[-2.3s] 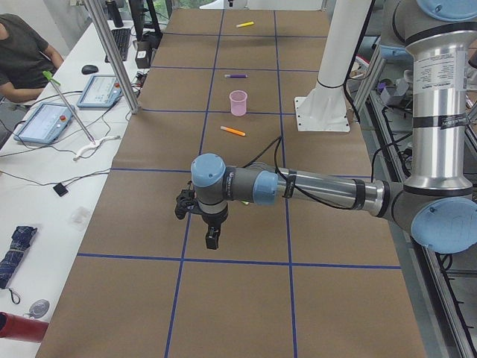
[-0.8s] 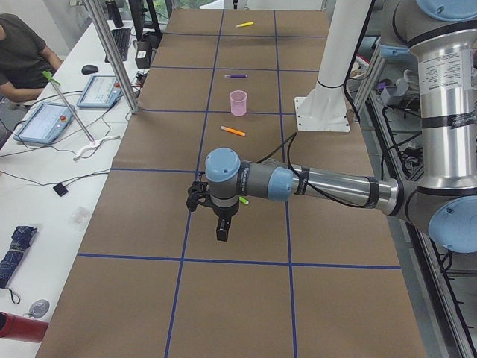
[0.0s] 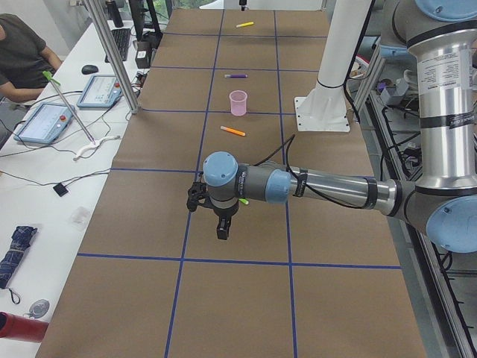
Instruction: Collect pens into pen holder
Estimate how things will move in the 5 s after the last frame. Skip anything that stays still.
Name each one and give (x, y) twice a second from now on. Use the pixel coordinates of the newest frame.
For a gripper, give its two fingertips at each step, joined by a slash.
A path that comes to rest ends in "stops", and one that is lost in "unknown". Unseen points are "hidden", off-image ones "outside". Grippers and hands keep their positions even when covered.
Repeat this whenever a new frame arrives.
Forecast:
yellow pen: (244, 25) (244, 25) (244, 25) (244, 25) (244, 25) (244, 25) (244, 25) (243, 23) (241, 20) (237, 22) (230, 34)
robot's left gripper: (226, 235)/(231, 211) (226, 234)/(231, 209) (226, 234)/(231, 209) (226, 233)/(231, 209) (226, 233)/(231, 208) (226, 233)/(231, 208) (225, 232)/(231, 208) (225, 231)/(231, 206) (225, 229)/(231, 204) (220, 218)/(228, 194) (217, 195)/(227, 175)
robot's right gripper: (242, 10)/(240, 5) (242, 18)/(238, 12) (243, 23)/(238, 17) (242, 25)/(237, 20) (243, 26)/(239, 22) (244, 28)/(240, 24) (243, 28)/(242, 26) (239, 26)/(238, 25) (237, 23)/(236, 22) (230, 18)/(230, 17) (224, 24)/(224, 23)

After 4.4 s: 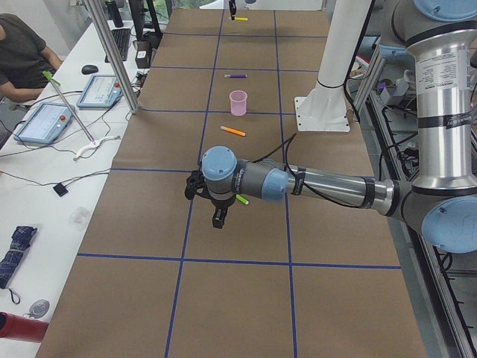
yellow pen: (239, 19) (232, 31) (224, 44) (225, 58) (229, 73) (233, 86) (235, 91) (236, 96) (238, 101) stops
robot's left gripper: (221, 222)/(229, 198) (218, 198)/(227, 177) (216, 192)/(226, 174) (213, 192)/(226, 176) (211, 191)/(225, 176) (213, 191)/(226, 176) (216, 190)/(229, 176) (226, 193)/(240, 180) (224, 196)/(238, 185) (224, 196)/(234, 187) (225, 196)/(233, 190)
robot's right gripper: (232, 19)/(232, 19) (226, 21)/(226, 20) (217, 35)/(217, 34) (217, 63)/(218, 62) (222, 74)/(223, 74) (227, 80)/(228, 79) (228, 80)/(231, 77) (229, 69)/(232, 66) (227, 65)/(230, 62) stops

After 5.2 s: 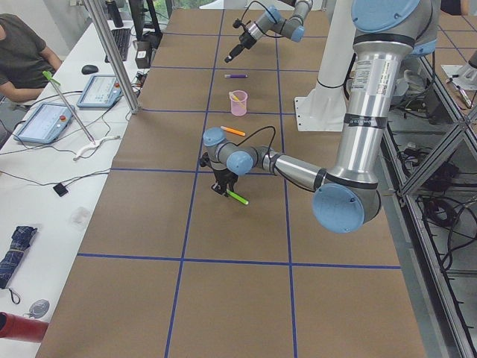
green pen: (236, 195) (234, 187) (232, 169) (230, 125) (228, 93) (228, 84) (233, 85) (237, 89) (240, 98) (241, 100) hidden
robot's left gripper: (226, 196)/(233, 191) (228, 195)/(231, 193) (225, 170)/(227, 168) (220, 122)/(222, 119) (221, 86)/(223, 85) (222, 74)/(224, 73) (231, 77)/(234, 76) (231, 80)/(233, 79) (229, 83)/(235, 80) (226, 88)/(238, 81) (221, 115)/(232, 105)
robot's right gripper: (225, 62)/(228, 60) (224, 62)/(228, 60) (219, 55)/(223, 53) (217, 43)/(219, 39) (217, 38)/(219, 34) (216, 39)/(219, 34) (216, 39)/(219, 34) (216, 39)/(219, 34) (216, 39)/(218, 34) (216, 40)/(219, 35) (224, 54)/(226, 48)

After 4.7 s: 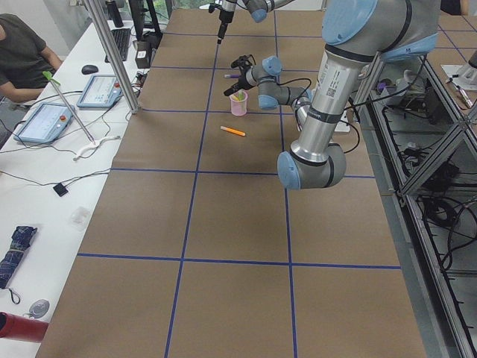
robot's left gripper: (225, 94)/(237, 87) (219, 122)/(229, 111) (215, 135)/(223, 122) stops
robot's right gripper: (219, 44)/(221, 39) (228, 60)/(229, 54) (235, 75)/(236, 69) (234, 76)/(234, 70) (232, 78)/(232, 73) (232, 78)/(232, 74) (232, 78)/(232, 74) (233, 78)/(232, 76) (231, 75)/(231, 73) (228, 71)/(228, 70) (226, 72)/(227, 71)

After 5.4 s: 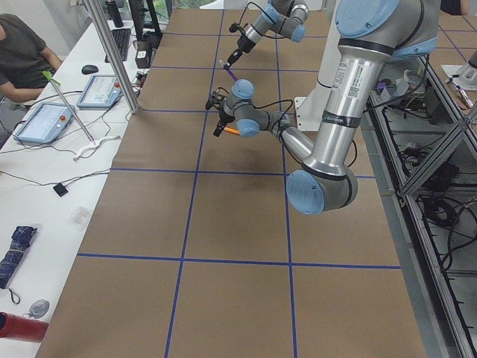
purple pen: (229, 71) (230, 77) (232, 84) hidden hidden hidden hidden hidden hidden hidden hidden
robot's left gripper: (215, 135)/(223, 121) (216, 135)/(223, 121) (216, 135)/(223, 121) (216, 135)/(223, 121) (215, 133)/(222, 120) (216, 126)/(223, 114) (218, 133)/(227, 122) (222, 134)/(231, 123) (223, 132)/(230, 122) (225, 134)/(231, 125) (226, 134)/(231, 128)
robot's right gripper: (224, 69)/(225, 69) (229, 76)/(229, 75) (229, 83)/(229, 82) (231, 86)/(232, 85) (232, 87)/(234, 82) (229, 79)/(231, 73) (233, 72)/(235, 65) (235, 68)/(236, 60) (232, 65)/(233, 57) stops

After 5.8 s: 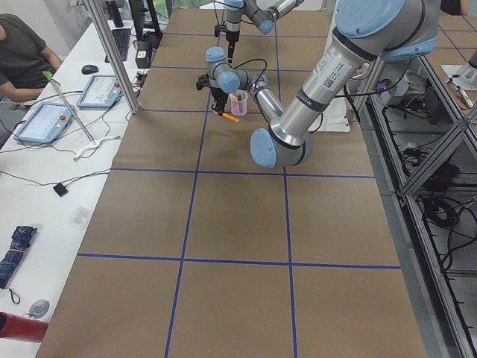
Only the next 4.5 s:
orange pen: (227, 116) (229, 104) (231, 92) (233, 85) (235, 85) (236, 90) (238, 96) stops
robot's left gripper: (221, 115)/(223, 113) (217, 90)/(218, 88) (225, 85)/(226, 82) (229, 83)/(231, 81) (229, 83)/(231, 81) (227, 85)/(234, 74) (211, 92)/(218, 79) (184, 142)/(195, 129) (186, 213)/(195, 194) (198, 254)/(206, 229)
robot's right gripper: (230, 63)/(231, 55) (229, 62)/(230, 54) (228, 62)/(230, 54) (228, 62)/(230, 54) (229, 62)/(230, 54) (228, 61)/(230, 53) (222, 53)/(224, 46) (216, 34)/(216, 27) (215, 14)/(215, 8) (217, 8)/(217, 3)

